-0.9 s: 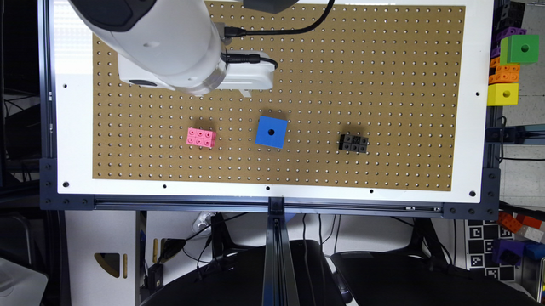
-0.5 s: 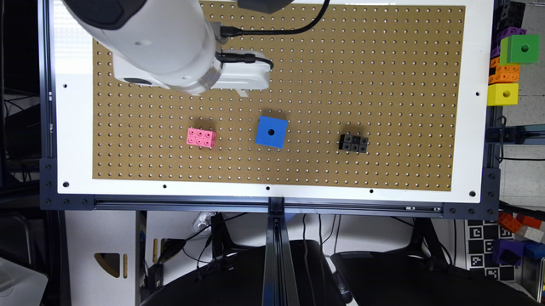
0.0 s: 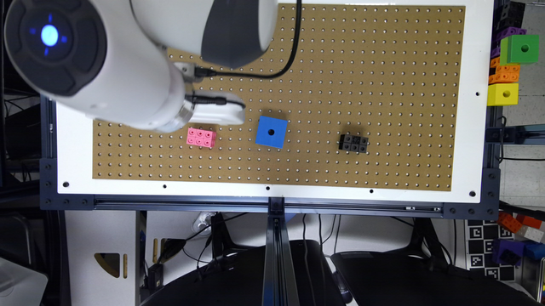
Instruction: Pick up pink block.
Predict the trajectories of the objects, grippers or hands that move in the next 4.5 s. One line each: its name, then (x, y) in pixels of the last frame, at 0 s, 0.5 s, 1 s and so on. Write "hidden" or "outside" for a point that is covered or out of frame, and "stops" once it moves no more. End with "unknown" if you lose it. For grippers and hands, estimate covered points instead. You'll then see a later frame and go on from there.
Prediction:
gripper: (198, 119) (180, 120) (180, 118) (189, 122) (194, 126) (197, 135) (200, 140) (201, 139) (201, 139) (196, 139)

